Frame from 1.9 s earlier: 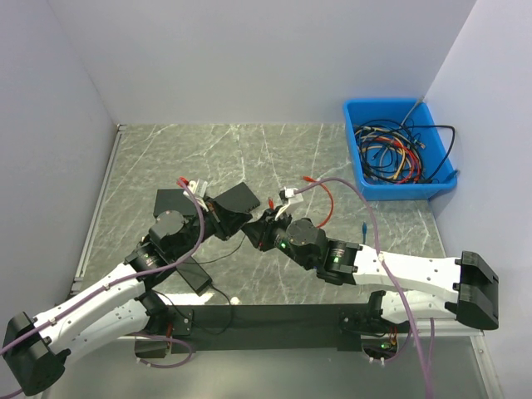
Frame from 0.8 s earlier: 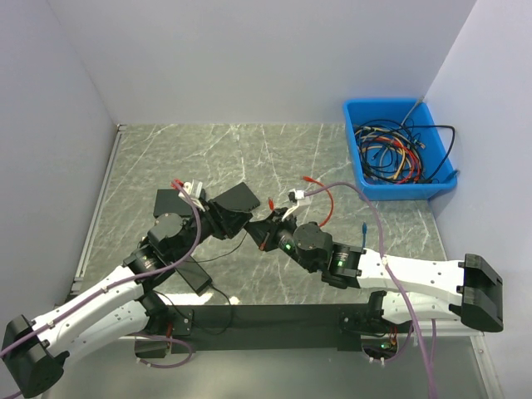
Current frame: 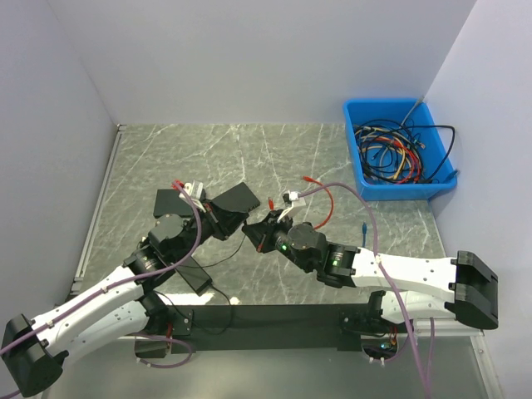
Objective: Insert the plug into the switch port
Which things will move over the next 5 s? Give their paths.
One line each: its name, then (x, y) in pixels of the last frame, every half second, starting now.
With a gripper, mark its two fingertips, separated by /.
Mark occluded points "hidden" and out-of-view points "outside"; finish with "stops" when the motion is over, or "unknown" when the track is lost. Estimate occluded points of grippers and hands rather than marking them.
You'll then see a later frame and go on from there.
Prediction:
thin black power cord with plug: (212, 259) (211, 259) (211, 259) (211, 259) (211, 259) (213, 258) (220, 257) (221, 255) (219, 249) (218, 244) (218, 244)
robot's left gripper: (246, 211)/(246, 211) (243, 210)/(243, 210) (243, 210)/(243, 210) (244, 211)/(244, 211) (244, 212)/(244, 212) (242, 212)/(247, 213) (229, 208)/(249, 209) (224, 173)/(243, 170) (231, 180)/(246, 177) (240, 184)/(252, 182) (243, 183)/(254, 181)
robot's right gripper: (244, 227)/(244, 227) (241, 229)/(245, 228) (240, 224)/(245, 223) (239, 225)/(245, 224) (241, 224)/(242, 224) (245, 224)/(245, 224) (264, 231)/(264, 231) (268, 231)/(268, 231) (265, 220)/(265, 220) (262, 215)/(262, 215) (261, 212)/(261, 212)

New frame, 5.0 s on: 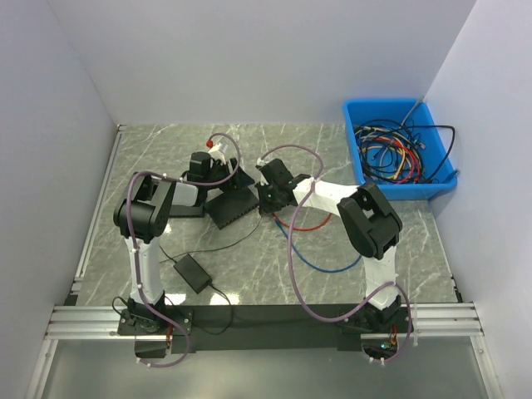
black network switch: (233, 205) (233, 205) (233, 205) (235, 205) (237, 202) (238, 200) (238, 198) (238, 195) (237, 196) (237, 202) (232, 203)
thin black power cord with plug: (218, 244) (217, 244) (218, 242) (219, 240) (221, 236) (222, 234) (223, 233) (223, 230) (222, 229) (221, 235) (216, 237)
robot's left gripper: (243, 183)/(254, 181) (243, 183)/(254, 182) (246, 183)/(255, 183) (248, 183)/(253, 183) (252, 179)/(256, 180) (253, 177)/(257, 178) (254, 175)/(257, 177) (252, 173)/(256, 174) (249, 170)/(253, 171) (245, 178)/(252, 178) (222, 180)/(233, 177)
robot's right gripper: (262, 213)/(262, 213) (260, 212)/(260, 212) (261, 210)/(261, 210) (263, 210)/(263, 210) (266, 206)/(266, 206) (267, 204)/(267, 204) (267, 200)/(267, 200) (267, 196)/(267, 196) (264, 192)/(266, 191) (259, 176)/(274, 171) (273, 189)/(288, 186)

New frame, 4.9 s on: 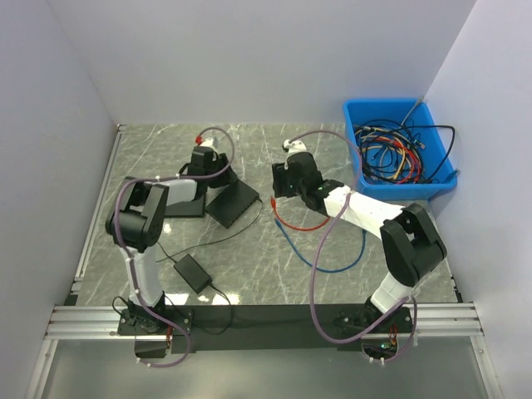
red ethernet cable: (304, 207) (304, 207) (304, 207) (305, 207) (303, 211) (286, 232) (276, 230) (268, 229) (266, 228) (262, 227) (267, 232)
robot's left gripper: (226, 179)/(236, 176) (214, 182)/(226, 178) (210, 181)/(221, 177) (208, 175)/(219, 171) (224, 178)/(235, 177) (238, 210)/(245, 218) (255, 233)/(259, 243) (269, 230)/(274, 239) (273, 230)/(274, 230) (269, 227)/(269, 227) (270, 239)/(270, 239)
robot's right gripper: (273, 186)/(289, 183) (269, 195)/(281, 193) (270, 199)/(278, 198) (274, 198)/(274, 198) (277, 202)/(277, 202) (270, 227)/(270, 227) (265, 219)/(265, 219) (261, 218)/(261, 218) (260, 217)/(260, 217) (263, 225)/(268, 208) (262, 227)/(264, 218)

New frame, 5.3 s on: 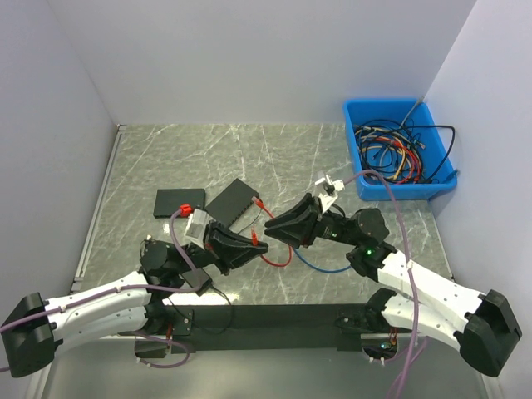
red ethernet cable: (274, 237) (275, 250) (273, 258) (272, 257) (270, 254) (269, 250) (268, 247) (270, 247) (287, 242) (318, 233) (294, 233)
robot's left gripper: (267, 246)/(267, 246) (259, 265)/(259, 265) (257, 273)/(257, 273) (259, 270)/(259, 270) (259, 264)/(259, 264) (259, 259)/(259, 259) (257, 256)/(257, 256) (258, 255)/(258, 255) (263, 240)/(264, 251) (219, 195)/(230, 197) (215, 177)/(225, 174)
robot's right gripper: (265, 230)/(265, 224) (266, 251)/(264, 245) (256, 259)/(254, 253) (244, 262)/(243, 253) (240, 258)/(240, 254) (240, 253)/(240, 248) (240, 252)/(240, 246) (240, 249)/(240, 246) (267, 228)/(268, 225) (267, 226)/(270, 224) (246, 222)/(248, 221)

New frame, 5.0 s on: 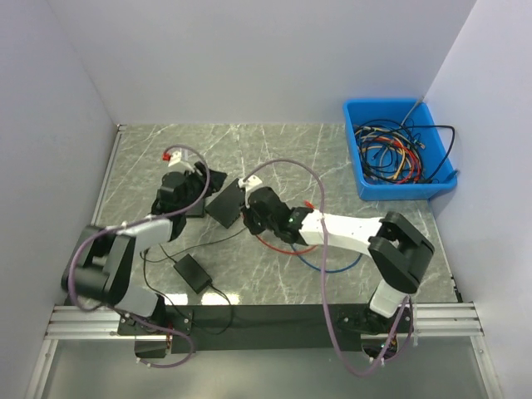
red ethernet cable: (293, 233) (289, 220) (287, 219) (285, 217) (283, 215) (281, 213) (280, 211) stops
robot's left gripper: (215, 177)/(225, 174) (219, 179)/(235, 175) (226, 184)/(239, 182) (228, 183)/(241, 182) (229, 181)/(241, 180) (229, 181)/(241, 180) (230, 179)/(241, 178) (215, 184)/(227, 180) (220, 183)/(228, 181) (224, 181)/(231, 179) (226, 179)/(232, 178)

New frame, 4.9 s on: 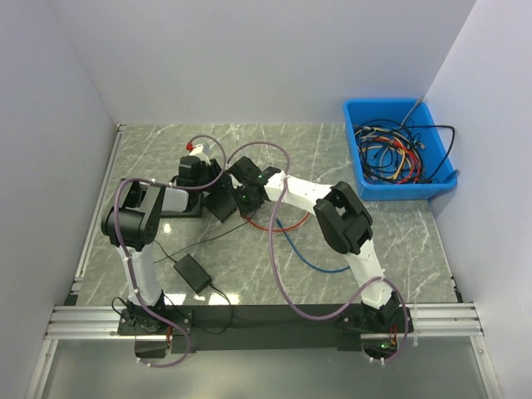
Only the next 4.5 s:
black network switch: (226, 196) (226, 194) (225, 192) (225, 190) (226, 188) (227, 183) (235, 169) (241, 163) (253, 152) (269, 142)
red ethernet cable: (278, 209) (277, 205) (276, 206) (273, 203) (272, 203) (271, 200) (274, 187) (276, 182) (284, 175) (295, 165)
thin black power cord with plug: (214, 233) (214, 232) (214, 232) (214, 232) (214, 231) (213, 229) (211, 220) (213, 216) (217, 211) (229, 205)
robot's left gripper: (225, 180)/(231, 179) (228, 177)/(233, 176) (230, 175)/(234, 174) (233, 173)/(236, 172) (234, 171)/(237, 171) (234, 170)/(237, 169) (239, 171)/(242, 171) (231, 178)/(238, 177) (219, 173)/(227, 171) (211, 175)/(219, 172)
robot's right gripper: (243, 215)/(245, 214) (242, 213)/(244, 212) (241, 212)/(243, 211) (240, 208)/(242, 207) (239, 208)/(241, 207) (236, 205)/(238, 204) (242, 184)/(244, 183) (243, 181)/(245, 181) (251, 170)/(253, 170) (266, 152)/(269, 153)

